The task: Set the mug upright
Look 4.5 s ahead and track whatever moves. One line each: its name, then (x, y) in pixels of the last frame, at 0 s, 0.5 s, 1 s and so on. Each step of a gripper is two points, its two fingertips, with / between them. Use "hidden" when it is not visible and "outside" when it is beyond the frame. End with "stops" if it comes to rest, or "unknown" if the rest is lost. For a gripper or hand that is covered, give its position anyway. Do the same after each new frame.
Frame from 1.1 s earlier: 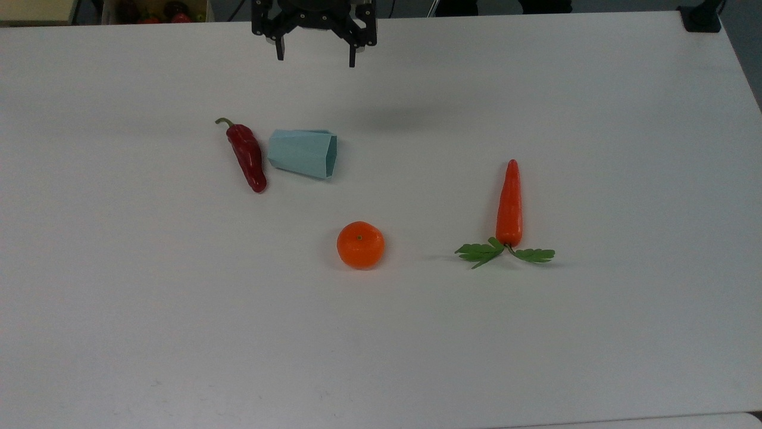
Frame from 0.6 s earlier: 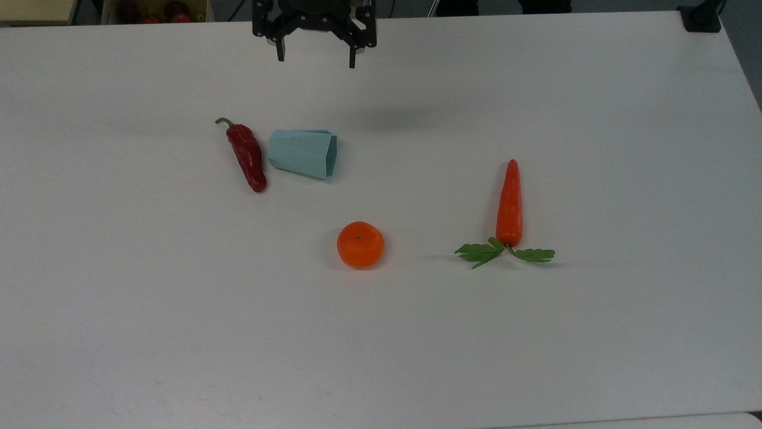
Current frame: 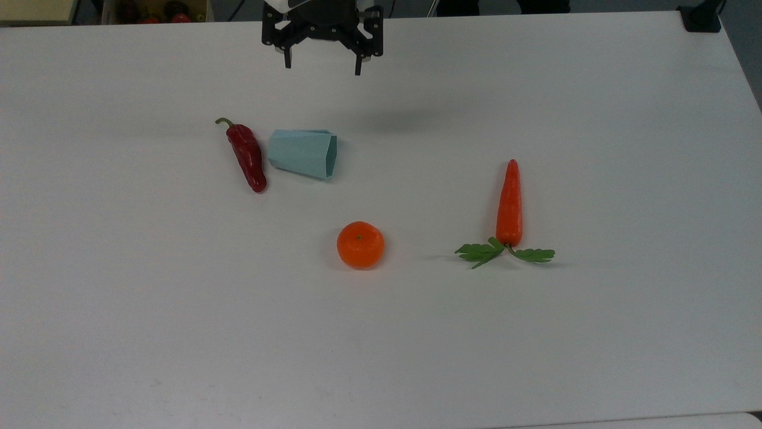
light blue faceted mug: (304, 154) (304, 154) (304, 154) (301, 153) (297, 149) (305, 136) (345, 139) (398, 152) (404, 163) (404, 161)
gripper: (291, 64)/(354, 70) (301, 86)/(354, 102) (302, 122)/(341, 142) (287, 128)/(312, 142) (288, 132)/(295, 136) (284, 124)/(288, 127) (328, 127)/(333, 129) (375, 153)/(381, 152) (368, 160)/(388, 158) (326, 131)/(383, 130)

